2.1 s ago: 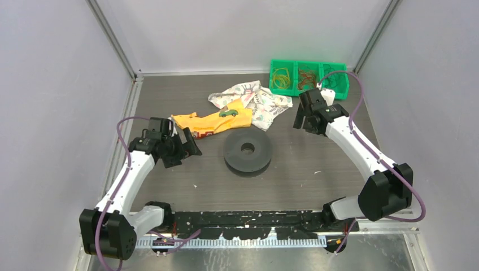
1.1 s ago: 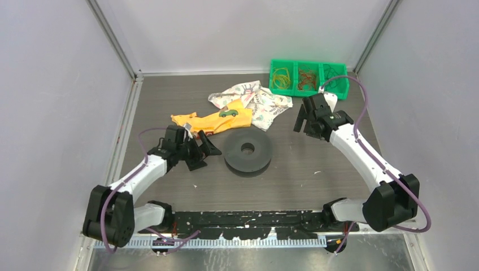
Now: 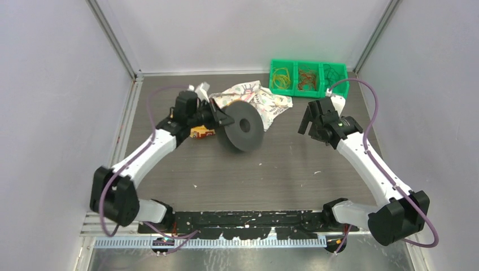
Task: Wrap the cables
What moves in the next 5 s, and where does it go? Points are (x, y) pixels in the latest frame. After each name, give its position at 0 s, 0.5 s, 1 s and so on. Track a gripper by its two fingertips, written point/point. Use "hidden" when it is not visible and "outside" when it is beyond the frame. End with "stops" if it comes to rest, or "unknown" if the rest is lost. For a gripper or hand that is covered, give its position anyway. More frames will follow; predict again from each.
dark grey spool: (239, 127) (223, 141) (229, 136) stops
robot's left gripper: (233, 122)/(233, 122) (227, 137)/(228, 137) (238, 134)/(239, 134) (234, 129)/(244, 134) (232, 128)/(244, 133) (216, 125)/(230, 127) (196, 127)/(212, 127) (194, 129)/(210, 129) (194, 131)/(210, 131) (196, 132)/(212, 132) (198, 130)/(216, 130)
robot's right gripper: (306, 131)/(329, 138) (305, 132)/(328, 139) (305, 123)/(327, 130) (298, 94)/(310, 97) (289, 82)/(299, 85) (283, 75)/(292, 80) (280, 75)/(287, 80) (279, 73)/(285, 78) (280, 76)/(281, 78) (286, 70)/(286, 70) (292, 36)/(292, 36)

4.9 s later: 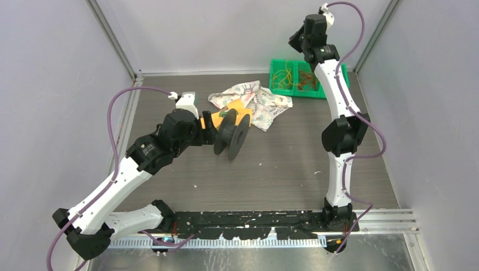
thin yellow cable: (284, 74) (296, 49) (307, 78) (318, 107) (326, 135) (318, 148) (317, 150) (316, 150) (305, 145) (259, 86) (259, 86)
tangled yellow cable bundle: (282, 78) (283, 78) (294, 121) (305, 164) (315, 202) (315, 197) (315, 196) (314, 196) (309, 191) (256, 131) (257, 134)
robot's left gripper: (198, 130)/(216, 130) (204, 119)/(224, 121) (208, 114)/(227, 116) (217, 116)/(235, 119) (226, 105)/(244, 110) (254, 113)/(267, 119) (297, 130)/(310, 134) (321, 131)/(331, 135) (300, 105)/(301, 105) (274, 31)/(275, 31) (266, 32)/(266, 32)
robot's right gripper: (291, 39)/(291, 39) (318, 7)/(318, 7) (321, 57)/(322, 57) (384, 6)/(384, 6) (318, 45)/(318, 45) (303, 78)/(303, 78) (305, 61)/(305, 61) (304, 61)/(304, 61) (315, 73)/(336, 84) (308, 125)/(330, 133) (281, 132)/(299, 139)

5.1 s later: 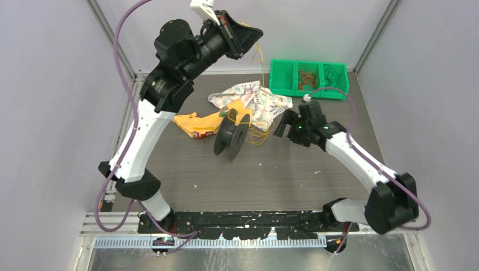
thin yellow cable: (259, 86) (223, 82) (222, 84) (222, 87) (225, 93) (227, 95) (233, 110) (234, 114) (237, 116) (250, 110) (289, 123)
tangled yellow cable bundle: (257, 135) (257, 135) (271, 95) (284, 60) (283, 73) (283, 81) stops
robot's left gripper: (261, 30)/(261, 30) (223, 30)/(224, 30) (231, 44)/(231, 44) (230, 48)/(230, 48) (228, 51)/(229, 51) (231, 58)/(232, 58) (245, 68)/(245, 68) (255, 76)/(255, 76) (256, 76)/(256, 76) (249, 66)/(249, 66) (287, 80)/(296, 79)
robot's right gripper: (275, 134)/(293, 141) (262, 132)/(273, 134) (275, 121)/(275, 121) (300, 51)/(300, 51) (294, 73)/(294, 73) (285, 76)/(296, 79) (286, 51)/(304, 57) (260, 102)/(273, 101) (239, 116)/(248, 115) (267, 109)/(267, 109) (292, 129)/(292, 129)

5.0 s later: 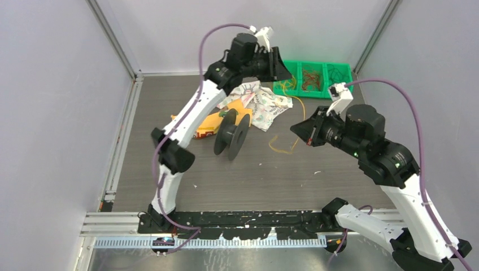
thin yellow cable: (291, 121) (261, 147) (264, 128) (300, 92) (273, 106) (259, 108) (248, 122) (246, 124) stops
robot's left gripper: (285, 76)/(292, 76) (269, 81)/(286, 83) (207, 76)/(226, 74) (207, 88)/(226, 86) (208, 96)/(225, 92) (220, 103)/(233, 98) (216, 107)/(230, 102) (210, 117)/(225, 113) (209, 120)/(225, 117) (215, 124)/(230, 124) (214, 121)/(229, 122)
robot's right gripper: (293, 127)/(293, 127) (287, 125)/(287, 125) (261, 108)/(261, 108) (298, 86)/(298, 86) (267, 87)/(267, 87) (261, 84)/(261, 85) (244, 103)/(244, 103) (243, 110)/(243, 110) (241, 114)/(241, 114) stops

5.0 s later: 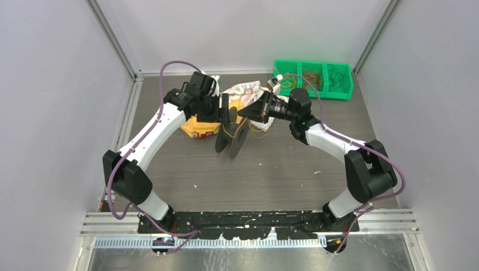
dark grey spool: (232, 133) (232, 134) (231, 134) (231, 134) (231, 134) (231, 134) (231, 134) (231, 134) (231, 133) (213, 111) (199, 97)
thin yellow cable: (245, 127) (244, 126) (244, 126) (243, 128) (244, 129) (245, 130) (245, 130) (244, 129) (240, 128) (224, 133) (211, 138)
robot's left gripper: (214, 121)/(229, 122) (213, 120)/(229, 121) (214, 120)/(228, 121) (214, 121)/(228, 122) (214, 122)/(228, 123) (214, 124)/(228, 125) (217, 126)/(228, 127) (220, 126)/(226, 126) (221, 126)/(221, 126) (200, 101)/(200, 101) (182, 103)/(182, 103)
robot's right gripper: (238, 113)/(238, 113) (239, 110)/(239, 110) (238, 111)/(238, 112) (239, 115)/(239, 115) (241, 114)/(241, 115) (240, 115)/(240, 115) (240, 114)/(240, 114) (240, 114)/(240, 114) (240, 113)/(240, 120) (254, 113)/(264, 114) (248, 128)/(259, 125)

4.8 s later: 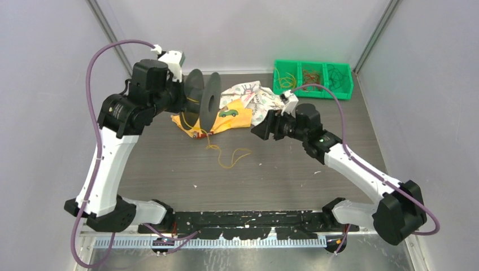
dark grey spool: (201, 101) (195, 89) (192, 86) (189, 87) (200, 103) (214, 125) (216, 134) (217, 141) (221, 146) (217, 145) (209, 130)
thin yellow cable: (213, 137) (207, 139) (207, 137) (205, 137) (217, 132) (224, 130) (227, 133) (228, 136) (229, 137) (228, 133) (222, 122)
robot's left gripper: (185, 99)/(186, 99) (178, 88)/(179, 88) (176, 86)/(176, 86) (172, 88)/(173, 88) (179, 99)/(180, 99) (194, 120)/(195, 121) (201, 129)/(202, 129) (204, 134)/(205, 134) (208, 138)/(209, 139) (207, 138)/(208, 138) (196, 122)/(197, 122)
robot's right gripper: (252, 130)/(264, 127) (231, 134)/(240, 128) (217, 158)/(227, 151) (213, 146)/(220, 143) (235, 130)/(235, 130) (257, 111)/(257, 111) (260, 104)/(260, 104) (264, 103)/(264, 103) (267, 95)/(267, 95) (254, 98)/(255, 98) (240, 115)/(240, 115)

